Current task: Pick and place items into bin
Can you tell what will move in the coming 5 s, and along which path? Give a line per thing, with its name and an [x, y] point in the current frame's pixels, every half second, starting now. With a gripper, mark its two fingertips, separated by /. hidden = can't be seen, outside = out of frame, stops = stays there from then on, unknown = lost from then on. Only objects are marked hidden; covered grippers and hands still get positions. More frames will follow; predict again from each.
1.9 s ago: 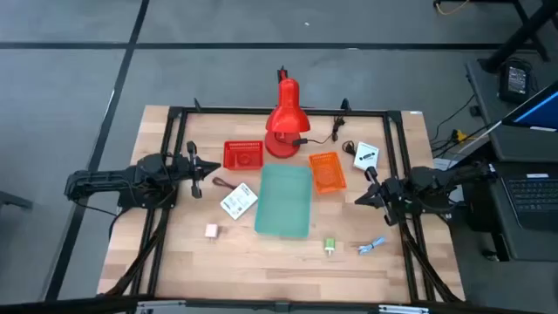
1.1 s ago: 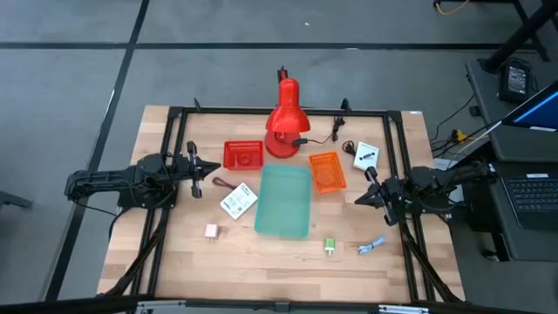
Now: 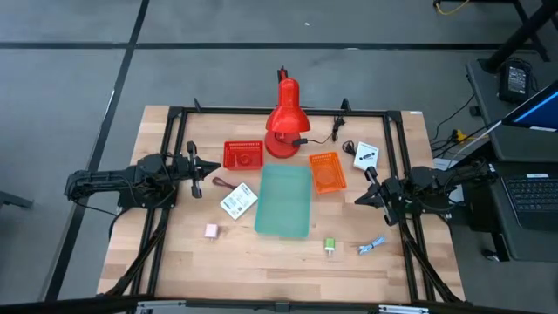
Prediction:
robot's left gripper: [221, 165]/[221, 166] [221, 165]/[221, 166] [221, 165]/[221, 166] [221, 165]/[221, 166] [221, 165]/[221, 166] [221, 165]/[221, 165] [221, 165]/[221, 165] [221, 171]/[221, 171] [223, 170]/[223, 171] [226, 179]/[226, 179] [218, 195]/[218, 195]
robot's right gripper: [355, 203]/[355, 203] [355, 203]/[355, 203] [355, 203]/[355, 203] [355, 202]/[355, 202] [355, 203]/[355, 203] [355, 203]/[355, 203] [355, 202]/[355, 202] [354, 192]/[354, 192] [352, 183]/[352, 183] stops

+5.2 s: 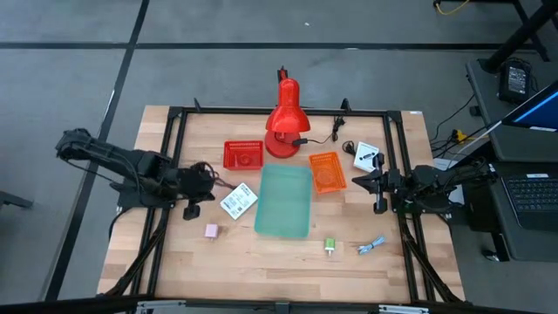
robot's left gripper: [214, 200]/[214, 200] [212, 214]/[212, 214] [213, 227]/[213, 227] [214, 225]/[214, 226] [215, 218]/[215, 229] [214, 221]/[214, 234] [213, 226]/[213, 238] [210, 221]/[211, 233] [209, 222]/[210, 234] [208, 224]/[208, 236] [208, 222]/[209, 238]

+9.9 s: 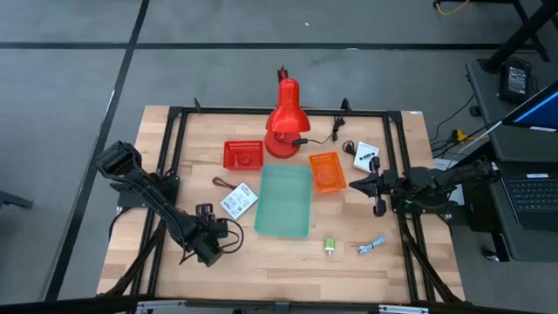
robot's left gripper: [215, 225]/[215, 238] [212, 224]/[213, 238] [215, 220]/[215, 233] [215, 219]/[215, 233] [215, 218]/[215, 236] [215, 218]/[214, 236] [217, 213]/[216, 230] [217, 214]/[219, 231] [215, 215]/[216, 232] [212, 218]/[213, 235] [212, 219]/[212, 236]

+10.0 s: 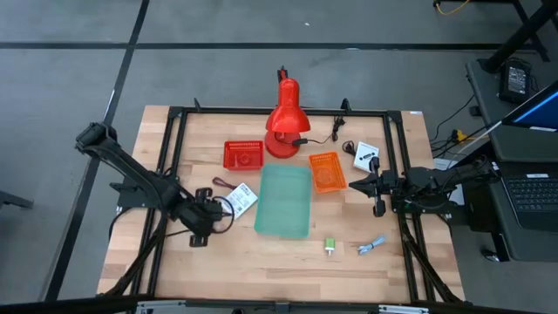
pink charger plug: [216, 224] [228, 213] [239, 206] [243, 184] [245, 159] [243, 153] stops
robot's left gripper: [217, 215]/[216, 228] [232, 205]/[231, 218] [245, 201]/[243, 215] [248, 175]/[249, 188] [246, 153]/[248, 166] [242, 146]/[244, 158] [242, 148]/[244, 160] [242, 145]/[244, 158] [245, 143]/[247, 156] [249, 163]/[249, 167] [242, 191]/[241, 191]

